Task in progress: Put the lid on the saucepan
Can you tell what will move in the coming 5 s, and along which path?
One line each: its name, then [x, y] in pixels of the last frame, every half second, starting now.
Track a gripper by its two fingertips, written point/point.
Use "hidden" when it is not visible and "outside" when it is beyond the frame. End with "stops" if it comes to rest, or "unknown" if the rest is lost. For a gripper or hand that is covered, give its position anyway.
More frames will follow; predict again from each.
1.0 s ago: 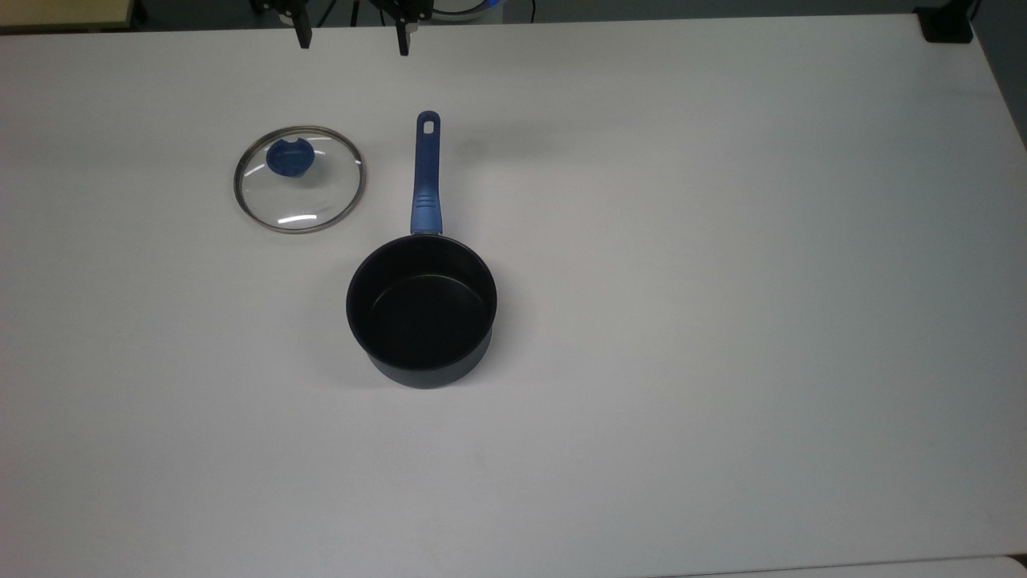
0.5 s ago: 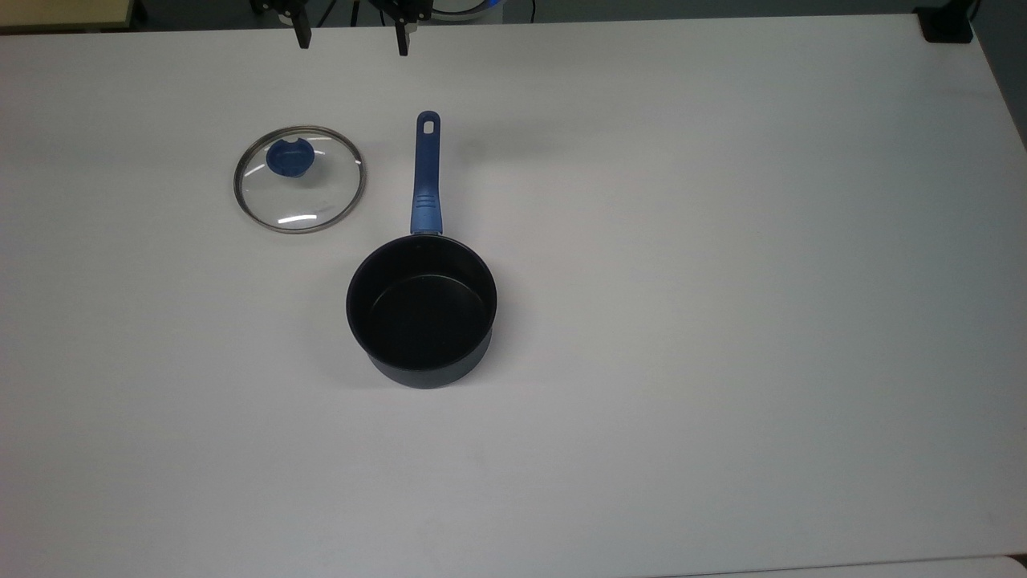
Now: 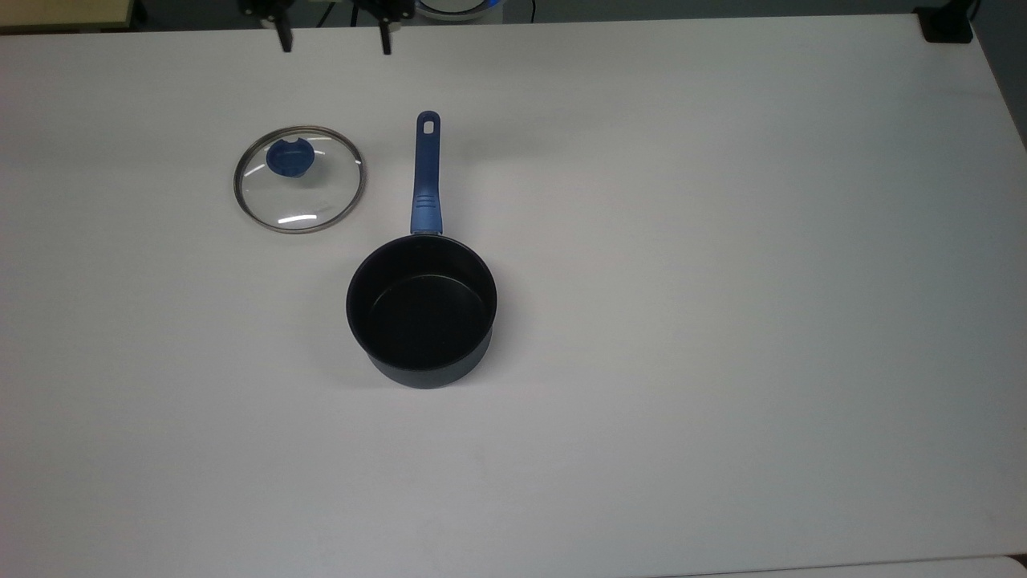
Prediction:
glass lid with blue knob: [300, 178] [300, 178] [300, 178] [300, 178] [301, 178] [304, 142] [288, 122] [352, 228] [401, 291] [429, 307] [433, 307]
gripper: [290, 47]/[380, 50] [222, 55]/[304, 52] [210, 123]/[280, 125] [246, 144]/[311, 146] [266, 174]/[328, 175] [292, 143]/[327, 144] [256, 117]/[290, 119] [328, 232]/[360, 244] [376, 282]/[404, 299] [405, 303]/[433, 321] [387, 289]/[446, 326]

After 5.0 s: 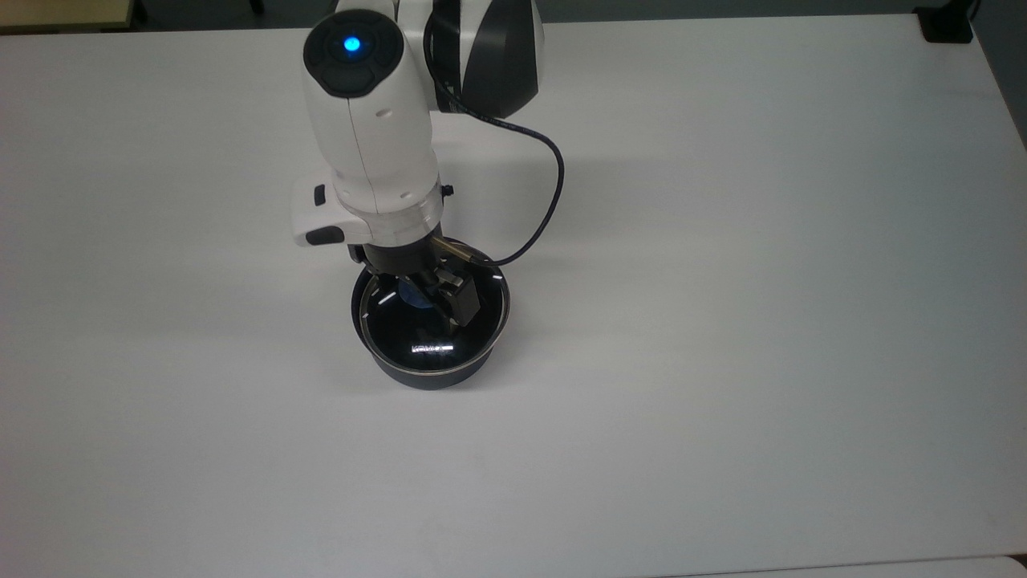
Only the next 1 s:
gripper: [389, 290]/[446, 326] [282, 168]/[343, 211] [243, 24]/[317, 53]

